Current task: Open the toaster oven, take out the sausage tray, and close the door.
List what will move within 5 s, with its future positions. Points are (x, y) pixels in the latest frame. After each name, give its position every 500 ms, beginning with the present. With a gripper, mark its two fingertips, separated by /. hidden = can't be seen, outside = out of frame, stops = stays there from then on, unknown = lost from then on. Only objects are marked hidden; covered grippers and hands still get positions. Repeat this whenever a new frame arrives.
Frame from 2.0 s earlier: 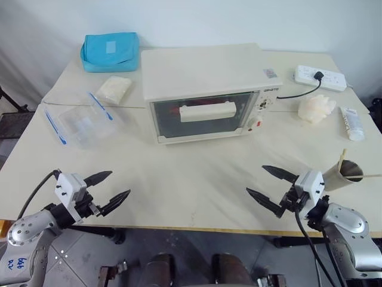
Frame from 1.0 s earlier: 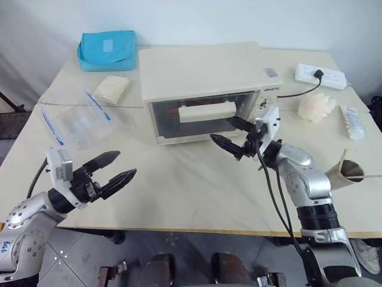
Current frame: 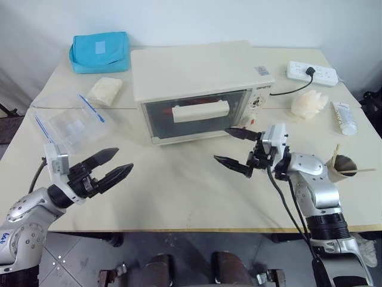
glass toaster oven door with white handle: (196, 117) (197, 117) (198, 124) (202, 140) (204, 148) (205, 158) (201, 163) (202, 163) (200, 163) (198, 163) (195, 163)
left gripper: (119, 148)/(134, 164) (121, 149)/(134, 167) (122, 143)/(133, 160) (128, 127)/(134, 136) (169, 135)/(169, 142) (175, 158)/(175, 161) (173, 168)/(173, 170) (157, 157)/(166, 167) (140, 145)/(158, 164) (143, 136)/(160, 156) (146, 128)/(163, 149)
right gripper: (224, 130)/(214, 156) (229, 113)/(214, 137) (228, 122)/(213, 151) (229, 146)/(217, 179) (233, 152)/(221, 184) (269, 160)/(254, 187) (236, 116)/(220, 146) (211, 106)/(204, 125) (195, 105)/(196, 109) (197, 107)/(197, 110) (192, 107)/(193, 110)

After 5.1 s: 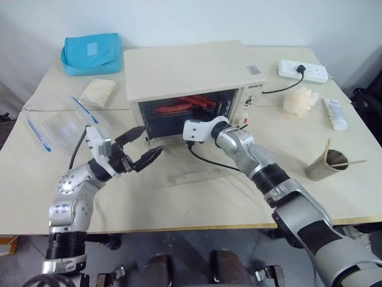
glass toaster oven door with white handle: (195, 163) (195, 161) (200, 161) (200, 160) (201, 160) (200, 160) (200, 161) (199, 160) (202, 160) (203, 149) (204, 116)
metal baking tray: (184, 106) (188, 110) (193, 124) (199, 134) (196, 143) (189, 149) (187, 153) (154, 164) (112, 172) (82, 168) (92, 171)
curved red sausage on skewer: (174, 108) (178, 115) (185, 138) (193, 149) (192, 159) (187, 166) (183, 176) (154, 183) (123, 188) (100, 182) (108, 188)
red sausage on skewer: (193, 101) (196, 108) (204, 129) (210, 138) (209, 146) (203, 152) (200, 156) (169, 161) (130, 162) (99, 156) (111, 160)
red sausage on skewer: (202, 99) (206, 106) (213, 127) (218, 133) (217, 141) (212, 145) (210, 151) (177, 152) (134, 152) (99, 145) (113, 150)
left gripper: (146, 127)/(164, 147) (148, 111)/(164, 130) (147, 112)/(163, 130) (138, 120)/(153, 132) (153, 142)/(154, 146) (163, 154)/(162, 159) (165, 157)/(163, 161) (135, 171)/(134, 177) (99, 187)/(100, 192) (73, 189)/(74, 193) (80, 190)/(82, 195)
right gripper: (192, 108)/(192, 111) (197, 116)/(197, 119) (204, 139)/(205, 143) (213, 146)/(213, 150) (211, 155)/(212, 159) (208, 161)/(209, 165) (208, 161)/(207, 177) (245, 149)/(240, 173) (250, 170)/(250, 172) (239, 154)/(239, 156) (246, 119)/(243, 126)

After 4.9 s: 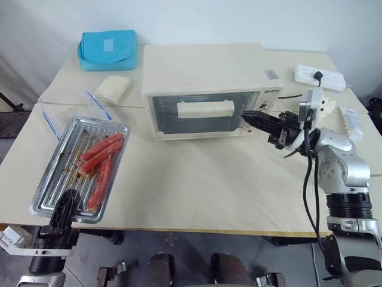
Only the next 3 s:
glass toaster oven door with white handle: (204, 116) (208, 116) (209, 116) (215, 115) (219, 115) (211, 114) (206, 115)
metal baking tray: (81, 168) (133, 183) (177, 177) (208, 177) (221, 177) (214, 177) (211, 176)
curved red sausage on skewer: (100, 184) (139, 202) (170, 196) (196, 193) (209, 191) (204, 190) (201, 190)
red sausage on skewer: (101, 157) (151, 175) (190, 178) (218, 185) (229, 185) (224, 182) (221, 181)
red sausage on skewer: (102, 146) (156, 165) (199, 172) (233, 177) (247, 176) (241, 175) (238, 175)
left gripper: (72, 190)/(73, 194) (115, 194)/(116, 199) (154, 179)/(152, 184) (186, 173)/(184, 177) (188, 167)/(189, 172) (154, 157)/(163, 168) (128, 155)/(141, 174)
right gripper: (242, 112)/(241, 115) (259, 147)/(251, 173) (281, 175)/(268, 204) (297, 191)/(278, 220) (298, 193)/(278, 223) (289, 188)/(273, 218) (285, 181)/(271, 212)

